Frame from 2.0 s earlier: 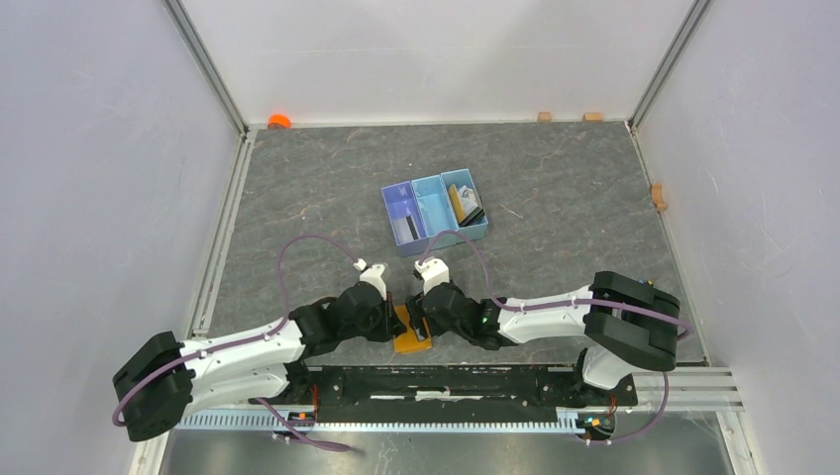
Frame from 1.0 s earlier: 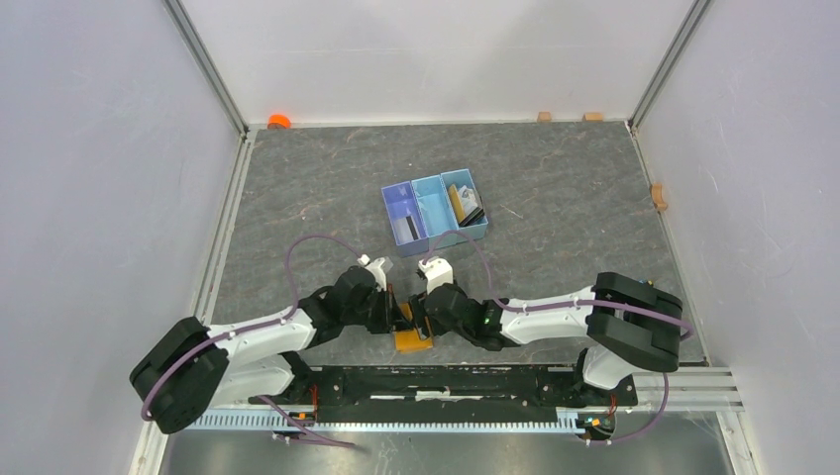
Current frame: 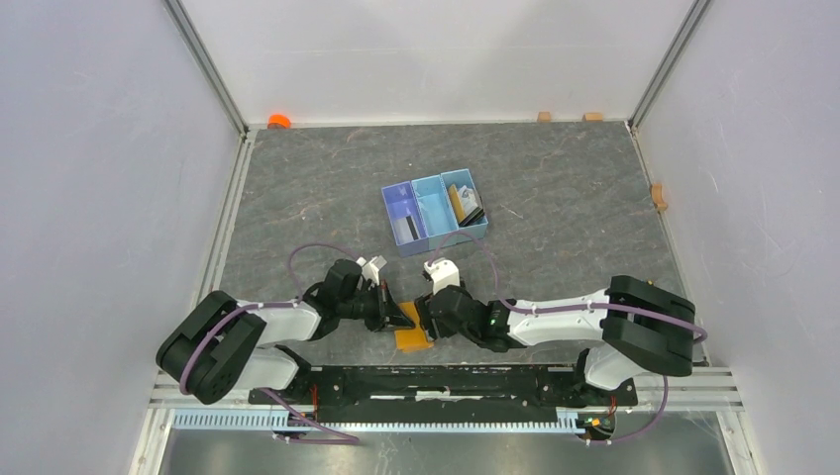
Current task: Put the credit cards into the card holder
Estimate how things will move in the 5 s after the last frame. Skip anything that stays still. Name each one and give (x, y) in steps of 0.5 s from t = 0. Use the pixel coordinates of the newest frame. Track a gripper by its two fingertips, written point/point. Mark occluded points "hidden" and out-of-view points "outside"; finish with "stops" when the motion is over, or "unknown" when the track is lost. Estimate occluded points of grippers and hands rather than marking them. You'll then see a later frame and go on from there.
robot's left gripper: (412, 325)/(412, 325) (411, 323)/(411, 323) (399, 302)/(399, 302) (375, 295)/(390, 290) (374, 311)/(390, 306) (401, 314)/(413, 311) (406, 301)/(427, 303) (404, 319)/(417, 322) (409, 319)/(416, 321) (413, 319)/(413, 319) (406, 322)/(411, 323)
robot's right gripper: (423, 322)/(446, 309) (440, 311)/(465, 295) (456, 301)/(482, 284) (458, 309)/(484, 290) (455, 311)/(480, 292) (460, 312)/(486, 294) (467, 315)/(494, 300) (474, 315)/(500, 304) stops

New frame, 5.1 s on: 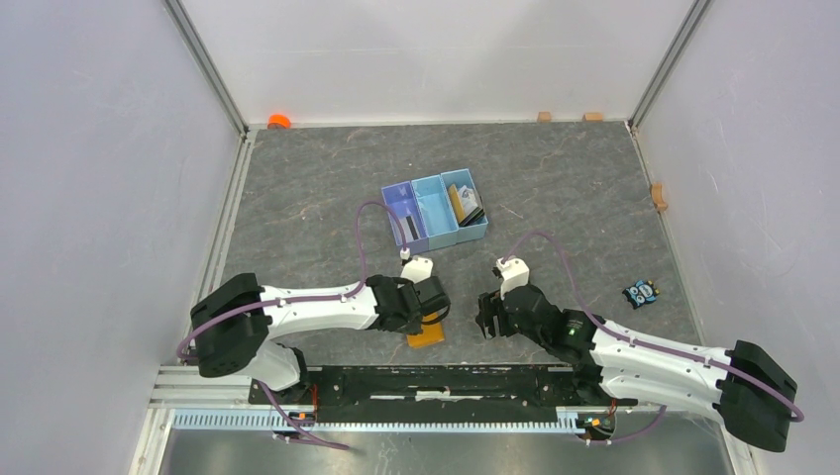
orange card holder: (424, 323) (424, 323) (424, 323) (424, 323) (428, 322) (437, 319) (444, 315) (452, 318) (450, 321) (446, 319) (441, 316)
robot's left gripper: (407, 322)/(411, 323) (407, 322)/(411, 323) (407, 322)/(409, 322) (406, 322)/(408, 323) (408, 322)/(408, 322) (411, 320)/(411, 320) (430, 301)/(430, 301) (436, 305)/(436, 305) (432, 309)/(432, 309) stops
robot's right gripper: (478, 317)/(503, 306) (477, 319)/(502, 308) (476, 320)/(501, 308) (476, 320)/(501, 309) (473, 322)/(497, 310) (458, 331)/(479, 315) (453, 318)/(474, 299) (455, 306)/(468, 291) (444, 312)/(454, 295) (440, 326)/(453, 307) (424, 316)/(438, 298)

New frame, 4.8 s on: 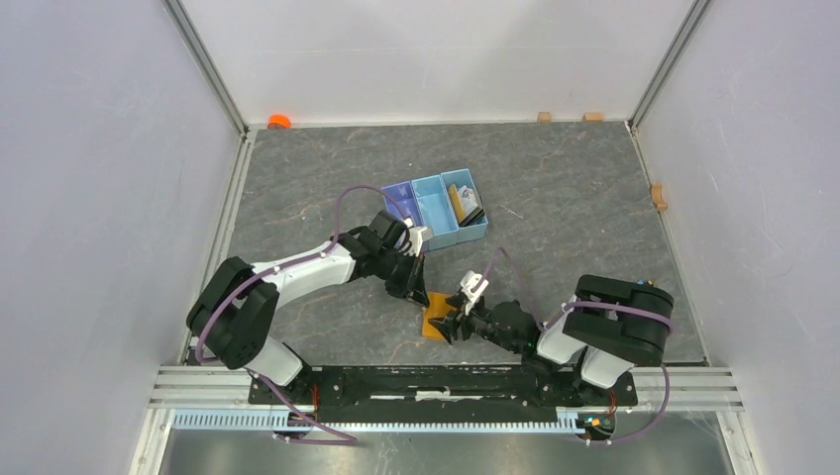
robot's right gripper: (428, 318)/(443, 299) (422, 312)/(437, 295) (422, 311)/(437, 295) (422, 311)/(437, 295) (422, 311)/(437, 295) (422, 311)/(437, 295) (422, 311)/(437, 295) (422, 312)/(437, 295) (422, 312)/(437, 295) (429, 316)/(446, 299) (447, 322)/(466, 307)

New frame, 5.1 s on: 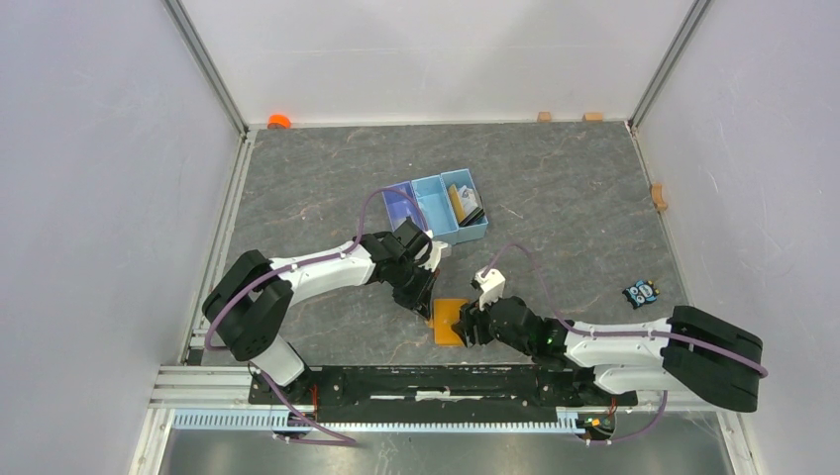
orange card holder: (451, 321) (453, 321) (453, 321) (453, 321) (453, 321) (453, 321) (453, 322) (454, 322) (455, 323) (458, 327) (469, 331)
robot's left gripper: (429, 318)/(429, 318) (438, 317)/(438, 317) (443, 319)/(443, 319) (448, 317)/(448, 317) (447, 316)/(447, 316) (446, 318)/(446, 318) (446, 320)/(446, 320) (447, 319)/(447, 319) (449, 323)/(449, 323) (453, 326)/(453, 326) (464, 333)/(464, 333)

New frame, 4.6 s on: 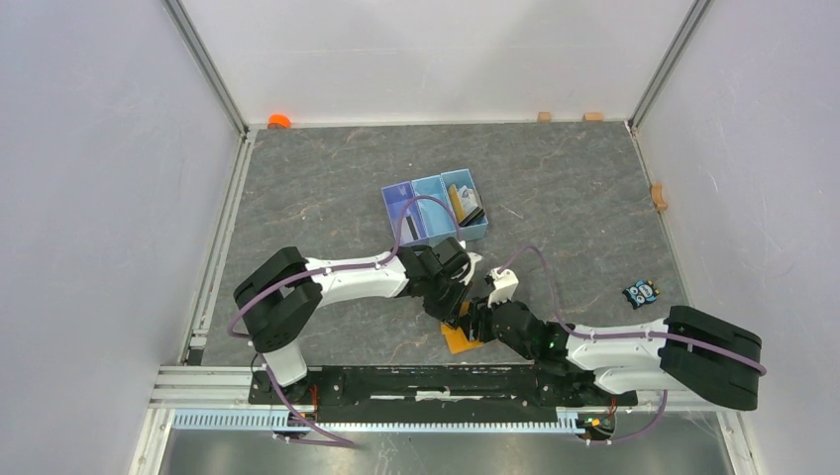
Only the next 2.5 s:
robot's left gripper: (455, 328)/(455, 328) (467, 333)/(467, 333) (469, 334)/(469, 334) (469, 334)/(469, 334) (452, 313)/(470, 323) (372, 258)/(404, 261)
robot's right gripper: (457, 318)/(473, 313) (470, 314)/(487, 310) (482, 312)/(501, 309) (489, 311)/(509, 309) (499, 315)/(523, 313) (512, 294)/(548, 293)

